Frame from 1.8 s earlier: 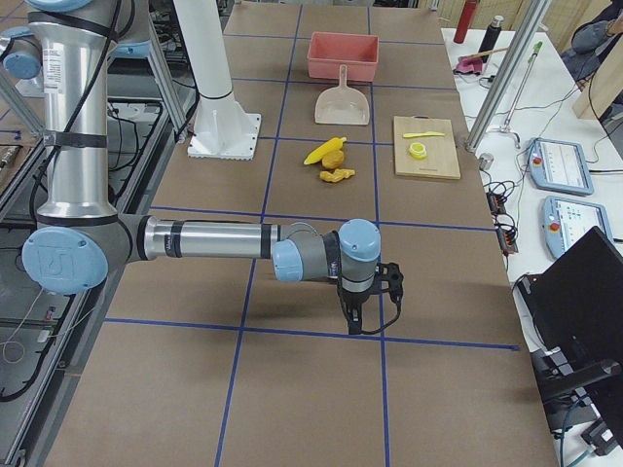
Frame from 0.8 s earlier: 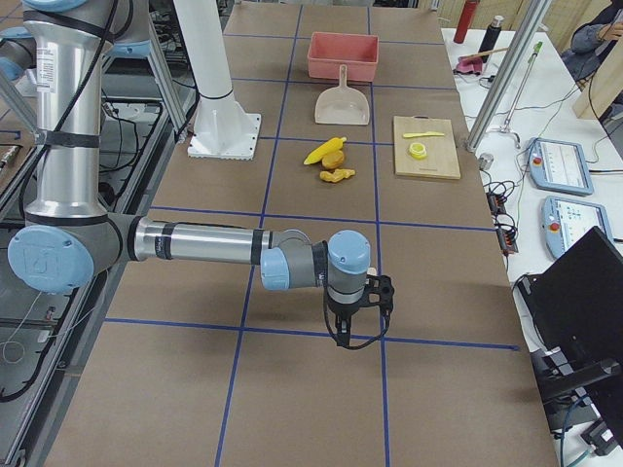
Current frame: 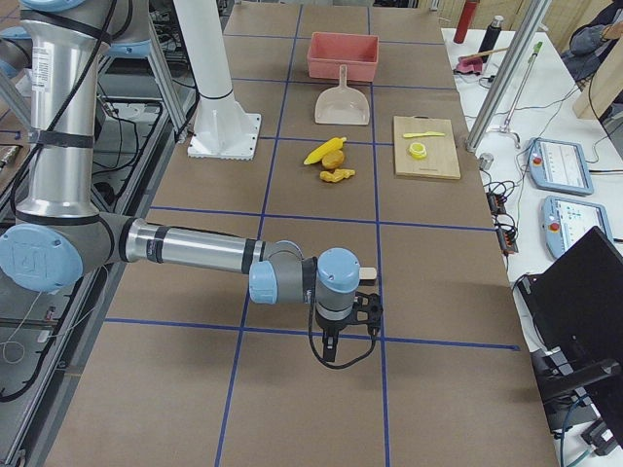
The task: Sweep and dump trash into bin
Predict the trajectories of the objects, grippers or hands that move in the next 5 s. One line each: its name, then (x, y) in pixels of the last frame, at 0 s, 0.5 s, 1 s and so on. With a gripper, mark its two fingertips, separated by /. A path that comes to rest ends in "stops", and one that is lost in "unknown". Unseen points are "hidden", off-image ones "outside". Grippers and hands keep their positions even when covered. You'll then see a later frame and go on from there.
beige hand brush with black bristles: (337, 274) (337, 274) (337, 274) (337, 274) (337, 274) (337, 274) (337, 274) (337, 274) (338, 274) (340, 266) (346, 248)
robot's left gripper: outside/(350, 5) outside outside (362, 5)/(353, 13) (364, 22)/(350, 30) (356, 50)/(338, 57) (346, 76)/(327, 78) (352, 73)/(333, 75) (356, 76)/(337, 78) (356, 83)/(338, 85) (353, 87)/(341, 88)
robot's right gripper: (331, 321)/(329, 355) (334, 316)/(334, 349) (332, 308)/(331, 341) (332, 285)/(329, 316) (324, 254)/(320, 281) (311, 254)/(306, 279) (305, 261)/(300, 286) (303, 268)/(300, 283) (303, 270)/(301, 278) (308, 259)/(307, 267) (313, 244)/(312, 252)

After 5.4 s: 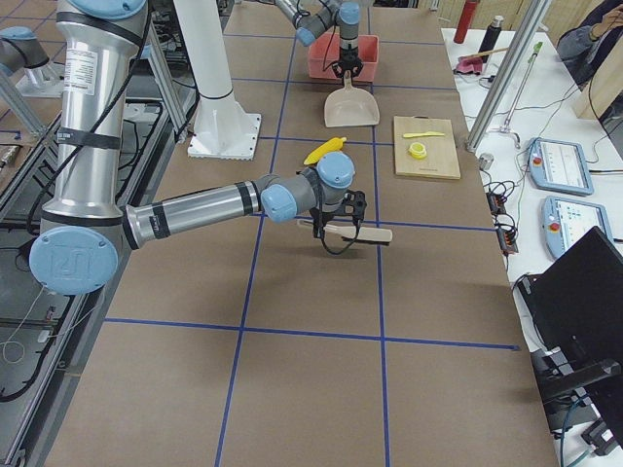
beige hand brush with black bristles: (351, 233) (339, 223) (327, 213) (317, 203) (316, 193) (316, 183) (317, 173) (319, 164) (319, 154) (315, 142) (312, 133)
beige dustpan: (350, 105) (347, 110) (343, 116) (339, 120) (337, 121) stops
yellow corn cob: (324, 150) (324, 150) (324, 150) (324, 150) (325, 149) (326, 148) (324, 145) (321, 142) (319, 137) (319, 130) (318, 126)
brown potato: hidden hidden hidden (333, 159) (333, 159) (333, 159) (334, 154) (336, 147) (338, 140) (342, 130) (346, 124)
ginger root: hidden hidden hidden (337, 175) (338, 175) (339, 174) (338, 169) (338, 162) (338, 154) (340, 143) (342, 135)
robot's left gripper: (351, 88)/(344, 88) (355, 90)/(347, 91) (349, 97)/(341, 97) (344, 99)/(337, 99) (342, 101)/(335, 101) stops
robot's right gripper: (317, 225)/(316, 233) (312, 206)/(311, 215) (291, 197)/(290, 206) (276, 196)/(276, 204) (279, 181)/(278, 188) (280, 176)/(280, 183) (289, 173)/(289, 179) (293, 164)/(293, 171) (284, 150)/(284, 156) (282, 135)/(282, 141) (284, 126)/(283, 132)

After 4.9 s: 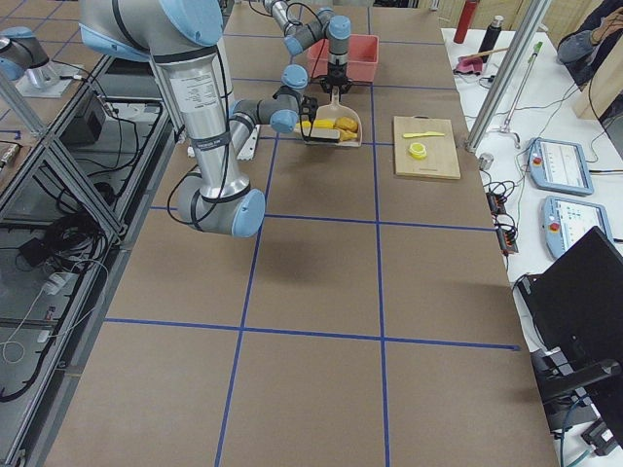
beige hand brush with black bristles: (311, 133) (313, 131) (315, 128) (317, 126) (312, 134) (306, 144) (302, 151) (303, 147) (304, 142) (308, 142) (313, 143)
beige dustpan: (335, 123) (335, 123) (335, 123) (335, 123) (336, 123) (338, 124) (339, 124) (340, 124) (341, 124) (345, 121) (349, 117)
yellow corn cob: (318, 125) (317, 128) (316, 132) (315, 136) (317, 136) (319, 135) (322, 134) (325, 132) (328, 129) (331, 126) (335, 123)
brown potato: (346, 124) (346, 124) (346, 124) (347, 124) (348, 124) (349, 124) (351, 123) (351, 123) (352, 122) (355, 119) (358, 115)
ginger root: (342, 135) (342, 136) (342, 136) (342, 136) (344, 137) (346, 137) (348, 137) (349, 136) (350, 135) (353, 131) (357, 126)
robot's right gripper: (283, 127)/(283, 133) (285, 125)/(284, 130) (286, 118)/(285, 123) (285, 115)/(284, 121) (279, 127)/(278, 133) (271, 133)/(269, 138) (270, 137)/(268, 142) (273, 136)/(271, 141) (277, 130)/(275, 134) (281, 127)/(278, 132) (286, 125)/(283, 129)

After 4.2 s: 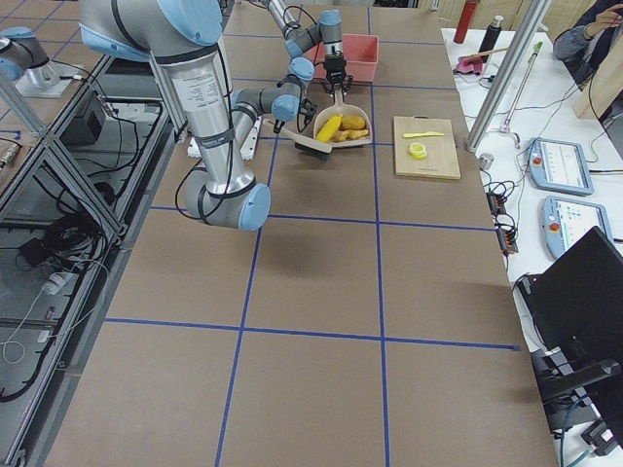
beige hand brush with black bristles: (305, 141) (310, 142) (315, 143) (320, 144) (331, 160) (338, 180) (333, 207) (327, 234) (331, 243) (337, 247) (344, 251)
beige dustpan: (342, 124) (346, 119) (351, 115) (355, 111) (364, 96) (372, 78) (377, 56) (382, 34) hidden hidden hidden
yellow corn cob: (329, 128) (333, 125) (336, 122) (340, 119) (347, 104) (355, 86) (362, 64) (369, 42) (371, 28) (372, 16) (373, 4)
brown potato: (352, 122) (356, 117) (359, 113) (363, 109) (371, 93) (378, 74) (381, 51) (384, 27) hidden hidden hidden
ginger root: (350, 134) (355, 129) (359, 125) (363, 120) (372, 103) (380, 83) (385, 60) (390, 36) hidden hidden hidden
robot's left gripper: (344, 105)/(337, 106) (345, 104)/(337, 105) (346, 102)/(338, 103) (351, 96)/(343, 98) (353, 89)/(346, 91) (364, 68)/(357, 71) (367, 45)/(360, 48) (363, 26)/(357, 30) (354, 13)/(349, 17) (347, 4)/(343, 7) outside
robot's right gripper: (278, 129)/(276, 134) (282, 126)/(280, 131) (287, 124)/(284, 129) (293, 129)/(290, 134) (300, 148)/(298, 154) (308, 170)/(307, 176) (292, 204)/(292, 211) (291, 231)/(291, 238) (302, 245)/(302, 252) (310, 247)/(310, 254) (312, 246)/(312, 253)

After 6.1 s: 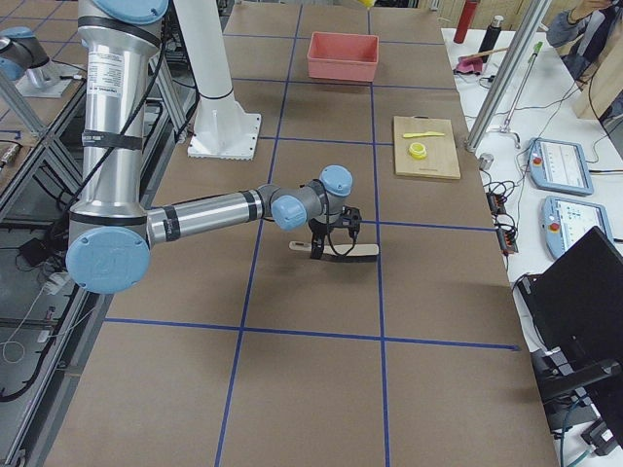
beige dustpan: hidden hidden (336, 6) (333, 5) (326, 7) (317, 16) (314, 18) (315, 17) (329, 10) (346, 11) (341, 34)
yellow corn cob: (367, 2) (355, 7) (342, 11) (333, 15) (331, 21) (335, 33) (325, 45) (319, 54) (319, 54) (319, 54) hidden
brown potato: hidden hidden (335, 2) (334, 2) (333, 8) (337, 20) (342, 39) (346, 52) (346, 52) (346, 52) hidden
ginger root: hidden hidden (345, 11) (342, 12) (341, 24) (345, 52) (351, 56) (355, 59) (355, 59) (355, 59) hidden
robot's left gripper: outside outside outside/(309, 0) outside/(303, 1) outside (297, 1)/(294, 4) (293, 3)/(291, 6) (292, 2)/(289, 5) outside outside (322, 14)/(316, 16)
robot's right gripper: (315, 235)/(313, 257) (327, 240)/(324, 266) (315, 277)/(312, 308) (300, 300)/(295, 333) (298, 298)/(291, 331) (300, 289)/(292, 322) (304, 285)/(297, 318) (304, 285)/(297, 317) (305, 301)/(298, 334) (315, 299)/(309, 332) (322, 293)/(317, 327)

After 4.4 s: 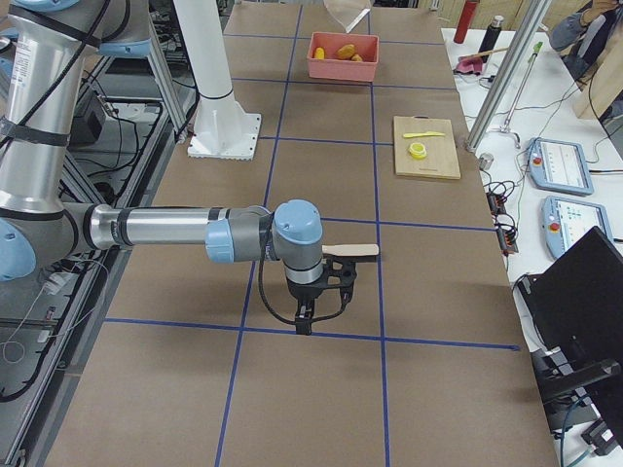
beige dustpan: (347, 8) (342, 31) (337, 55) (329, 79) (320, 103) (317, 110) (315, 113) stops
robot's left gripper: outside (322, 11)/(315, 14) (332, 35)/(325, 37) (341, 67)/(334, 68) (329, 87)/(322, 87) (323, 91)/(316, 91) (324, 96)/(316, 96) (332, 83)/(314, 85) (356, 48)/(337, 55) (371, 11)/(358, 22) outside/(355, 6)

